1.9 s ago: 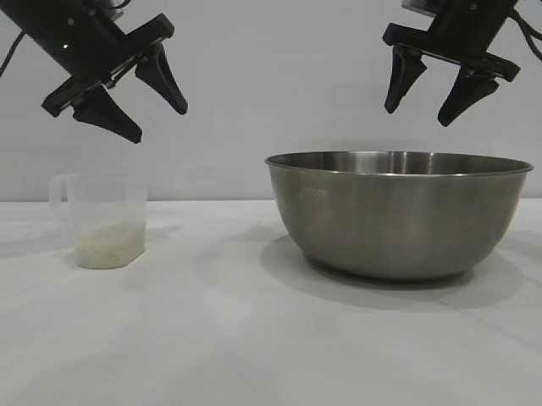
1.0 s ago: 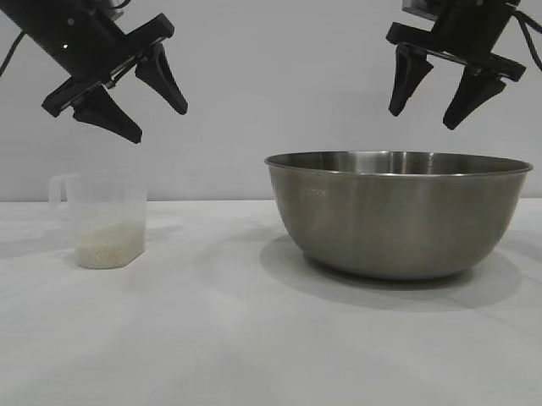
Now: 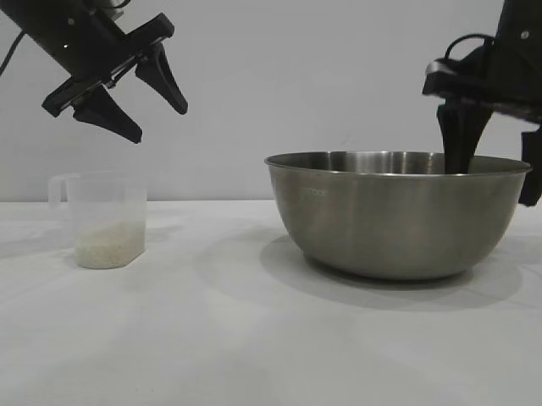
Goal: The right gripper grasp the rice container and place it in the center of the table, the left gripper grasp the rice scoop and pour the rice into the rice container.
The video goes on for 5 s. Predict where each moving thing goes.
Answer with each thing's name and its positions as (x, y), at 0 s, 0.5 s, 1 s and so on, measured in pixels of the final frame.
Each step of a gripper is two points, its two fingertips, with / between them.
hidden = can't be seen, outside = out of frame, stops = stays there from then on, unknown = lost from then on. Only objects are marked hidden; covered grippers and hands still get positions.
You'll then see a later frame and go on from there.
stainless steel bowl: (398, 211) (389, 211) (342, 216) (295, 221) stops
left gripper: (138, 141)/(185, 113) (138, 141)/(185, 113) (138, 141)/(185, 113) (138, 141)/(185, 113) (140, 140)/(186, 110) (140, 140)/(186, 110) (140, 140)/(186, 110) (140, 140)/(186, 110) (139, 140)/(186, 110) (137, 138)/(184, 108) (109, 39)/(154, 19)
right gripper: (456, 191)/(527, 205) (484, 211)/(499, 213) (423, 211)/(462, 219) (362, 211)/(426, 225) (401, 115)/(467, 128) outside outside outside outside outside outside

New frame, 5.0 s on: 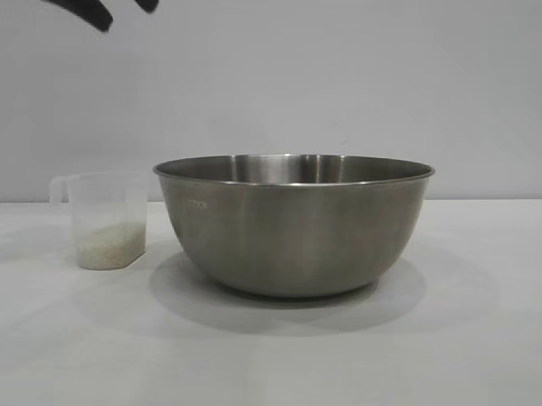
left gripper: (107, 30)/(152, 11) outside outside outside outside outside outside (41, 193)/(2, 186) (41, 190)/(2, 190) (60, 188)/(18, 189) (74, 196)/(32, 193)

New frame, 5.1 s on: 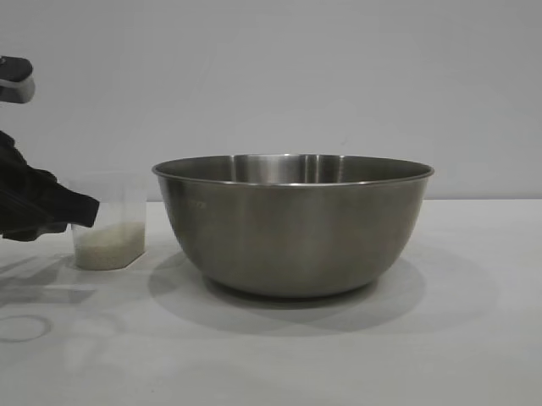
clear plastic measuring cup: (105, 219) (113, 218) (124, 217) (130, 205) (131, 166) (183, 76) (233, 48) (253, 60) (252, 69) (250, 75) (247, 75)
left gripper: (78, 198)/(36, 195) (85, 189)/(57, 188) (89, 186)/(77, 186) (103, 175)/(92, 174) (118, 130)/(107, 128) (180, 37)/(169, 32) (248, 2)/(242, 0) (286, 9)/(285, 4) (293, 27)/(295, 15) (294, 36)/(298, 23) (293, 38)/(298, 26)

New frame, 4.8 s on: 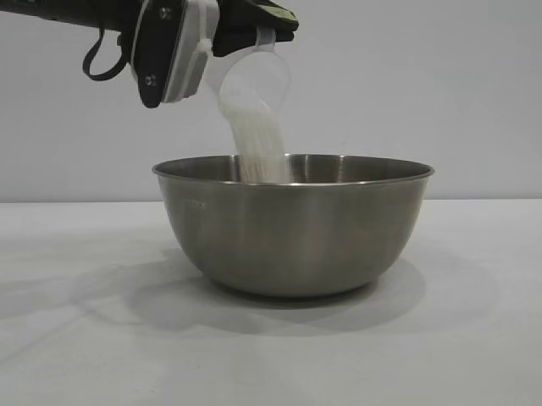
clear plastic measuring cup: (249, 76) (245, 72) (246, 73) (227, 60) (183, 27) (140, 56) (129, 132) (115, 177) (107, 192) (98, 207) (96, 211)
left gripper: (293, 37)/(298, 25) (292, 39)/(298, 28) (293, 39)/(300, 28) (258, 26)/(258, 17) (189, 5)/(180, 3) (135, 28)/(123, 26) (120, 101)/(108, 98) (103, 151)/(88, 147) (89, 182)/(65, 173) (75, 213)/(42, 200) (40, 209)/(9, 186)

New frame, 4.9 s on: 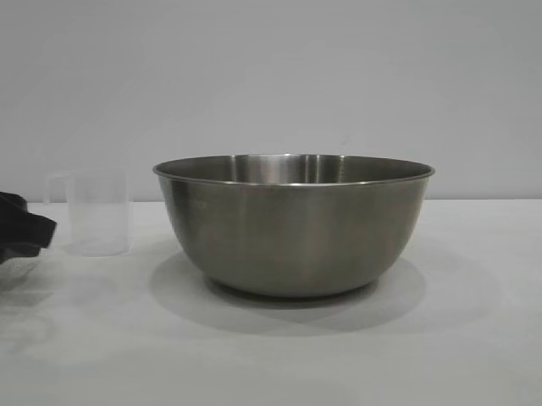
left gripper: (42, 222)/(8, 205) (32, 168)/(10, 127) (22, 137)/(5, 104) outside outside outside outside outside outside outside outside

